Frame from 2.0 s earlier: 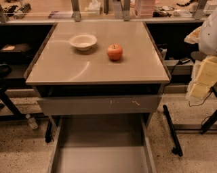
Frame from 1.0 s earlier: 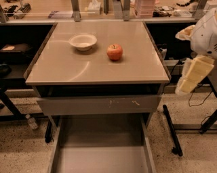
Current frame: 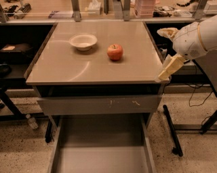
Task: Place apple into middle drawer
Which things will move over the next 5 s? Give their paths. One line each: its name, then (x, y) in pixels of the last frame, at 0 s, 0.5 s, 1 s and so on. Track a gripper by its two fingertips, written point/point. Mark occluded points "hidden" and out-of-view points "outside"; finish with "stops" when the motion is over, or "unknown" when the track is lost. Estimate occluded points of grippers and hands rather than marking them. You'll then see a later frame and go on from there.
robot gripper with yellow fingers: (157, 80)/(158, 31) (153, 78)/(155, 32) (136, 73)/(144, 34) (127, 66)/(138, 35) (120, 65)/(133, 36) (115, 65)/(128, 36) (111, 65)/(124, 37) (109, 62)/(120, 40) (109, 60)/(117, 42) (109, 59)/(115, 44) (109, 61)/(114, 47)

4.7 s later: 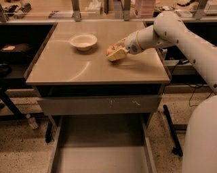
red apple: (114, 53) (114, 57) (114, 61) (124, 75) (134, 93) (134, 115) (131, 125) (129, 131) (126, 140) (123, 147) (116, 149)
robot gripper with yellow fingers: (108, 58)/(114, 45) (109, 63)/(114, 48) (110, 68)/(115, 52) (119, 84)/(123, 64) (127, 103)/(132, 81) (127, 126)/(133, 103) (124, 135)/(130, 113) (121, 140)/(128, 120) (120, 149)/(126, 130) (117, 156)/(124, 138) (111, 157)/(117, 141)

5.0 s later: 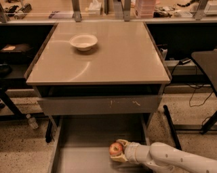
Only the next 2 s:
red apple: (116, 149) (115, 150) (113, 150) stops
robot gripper with yellow fingers: (111, 157)/(117, 141) (109, 158)/(115, 141) (108, 158)/(114, 142) stops

